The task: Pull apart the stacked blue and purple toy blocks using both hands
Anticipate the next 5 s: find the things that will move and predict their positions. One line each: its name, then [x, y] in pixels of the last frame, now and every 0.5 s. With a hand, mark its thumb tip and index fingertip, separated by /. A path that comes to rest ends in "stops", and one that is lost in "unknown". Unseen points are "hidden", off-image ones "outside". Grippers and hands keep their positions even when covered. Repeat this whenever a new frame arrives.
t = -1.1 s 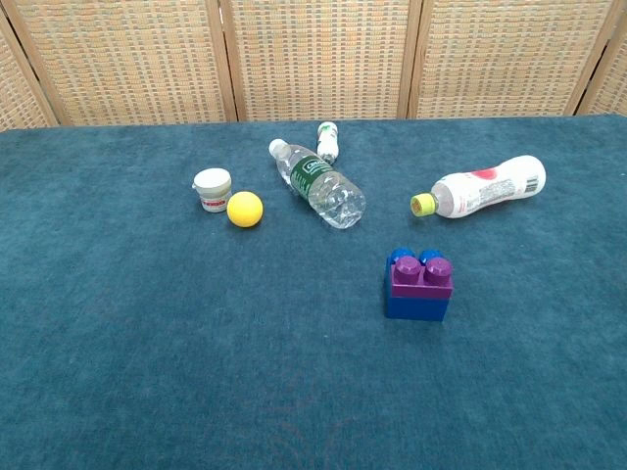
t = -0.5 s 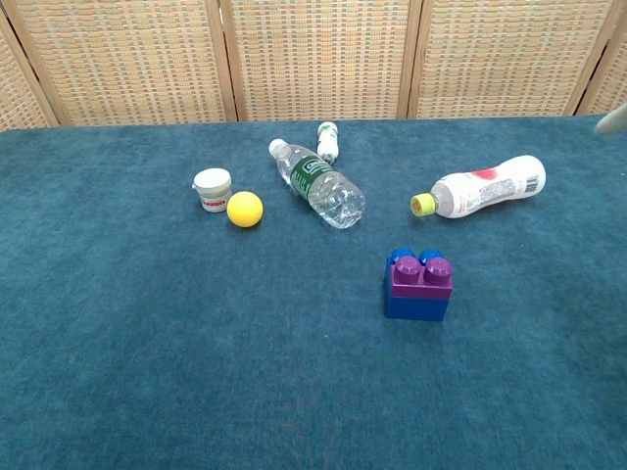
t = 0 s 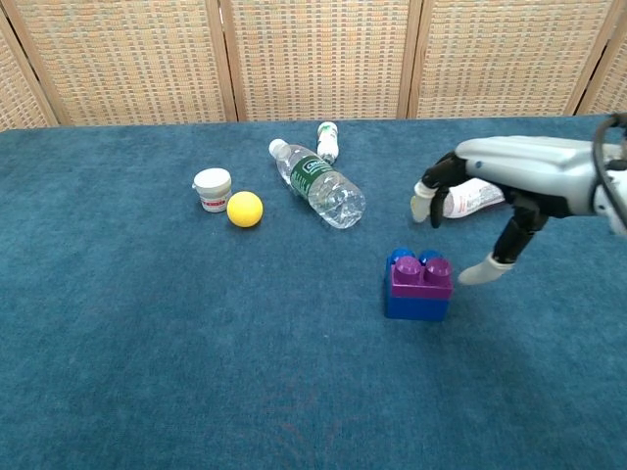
blue toy block: [416, 287] [416, 287] [416, 287] [412, 274] [382, 230] [326, 172] [277, 159] [256, 158] [237, 156] stops
purple toy block: [422, 278] [422, 278] [422, 279] [416, 270] [387, 224] [342, 151] [299, 136] [274, 138] [255, 134] [247, 134] [250, 137]
left robot hand: outside outside outside outside outside outside [72, 164]/[140, 67] [153, 160]/[214, 71] [199, 173]/[246, 102] [208, 185]/[243, 111] [218, 192]/[248, 118]
right robot hand: [461, 280]/[418, 218] [413, 296]/[383, 240] [417, 295]/[395, 251] [410, 288]/[398, 249] [377, 235]/[377, 198] [331, 153]/[340, 119] [289, 130]/[302, 105] [263, 129]/[280, 107] [243, 125]/[262, 103] [235, 125]/[254, 102] [237, 128]/[257, 106]

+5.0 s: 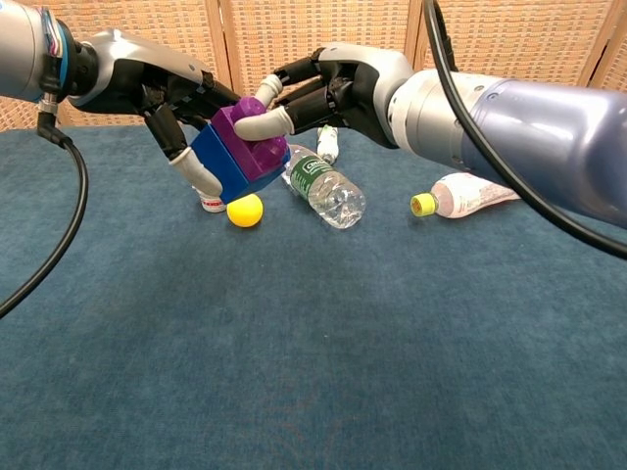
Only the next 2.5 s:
blue toy block: [234, 159] [231, 156] [210, 154] [123, 154] [48, 193] [55, 253]
purple toy block: [250, 137] [250, 137] [268, 123] [327, 146] [389, 234] [400, 274]
left robot hand: [218, 192]/[248, 118] [226, 184]/[251, 117] [204, 183]/[229, 115] [109, 184]/[140, 114] [16, 190]/[62, 119] [0, 201]/[59, 132]
right robot hand: [237, 128]/[257, 106] [241, 128]/[260, 106] [260, 115]/[278, 92] [320, 141]/[332, 116] [401, 229]/[382, 178] [437, 260]/[385, 175]

